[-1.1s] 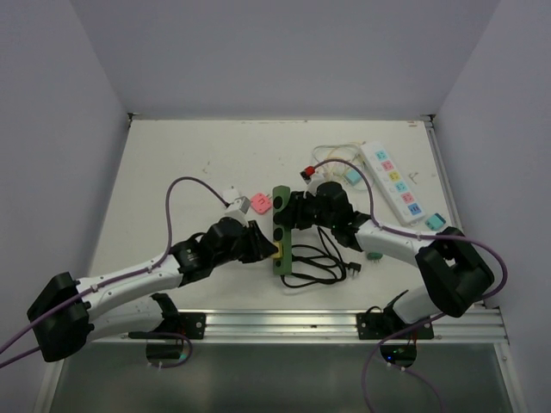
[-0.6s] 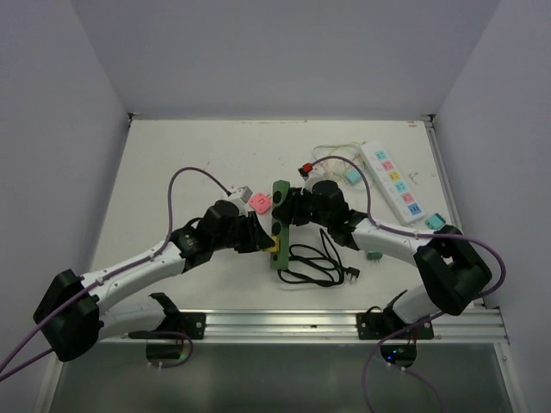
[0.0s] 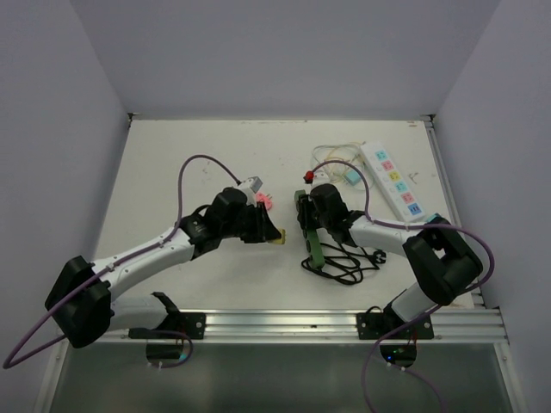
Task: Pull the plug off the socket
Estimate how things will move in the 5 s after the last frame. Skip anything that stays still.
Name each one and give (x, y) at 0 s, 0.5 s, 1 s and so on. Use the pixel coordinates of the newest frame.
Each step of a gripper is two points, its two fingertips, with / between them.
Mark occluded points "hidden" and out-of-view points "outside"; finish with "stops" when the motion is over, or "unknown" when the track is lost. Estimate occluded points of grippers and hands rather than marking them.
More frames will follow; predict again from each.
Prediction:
yellow plug: (277, 237) (247, 231) (241, 221) stops
robot's left gripper: (273, 235)/(279, 235) (239, 231)/(245, 229) (238, 218)/(243, 216) (224, 222)/(245, 211) (190, 206)/(216, 196) (161, 204)/(191, 194) (127, 200)/(160, 189) (85, 210)/(121, 196) (61, 233)/(92, 213) (63, 236)/(91, 214) (71, 232)/(99, 210)
robot's right gripper: (300, 217)/(309, 214) (299, 217)/(309, 215) (299, 218)/(308, 216) (298, 221)/(306, 219) (297, 220)/(306, 220) (303, 213)/(325, 213) (339, 184)/(369, 183) (409, 204)/(445, 206) (432, 224)/(470, 229) (430, 221)/(468, 228) (428, 218)/(467, 225)

